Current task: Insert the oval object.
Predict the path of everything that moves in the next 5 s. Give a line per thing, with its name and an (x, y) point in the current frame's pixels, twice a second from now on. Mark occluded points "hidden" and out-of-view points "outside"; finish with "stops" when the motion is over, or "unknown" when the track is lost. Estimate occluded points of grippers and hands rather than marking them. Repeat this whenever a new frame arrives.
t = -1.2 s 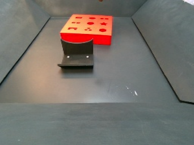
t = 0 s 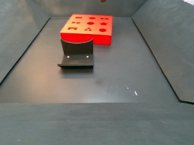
brown oval peg: (103, 1) (104, 2) (105, 2) (104, 1) (101, 1) (98, 1) hidden hidden hidden (95, 6) (93, 6)

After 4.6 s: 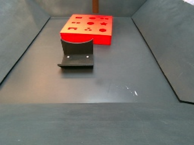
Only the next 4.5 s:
brown oval peg: (95, 6) (92, 7) (90, 7) (92, 9) (92, 9) (92, 9) (92, 9) (92, 9) (94, 9) (94, 9)

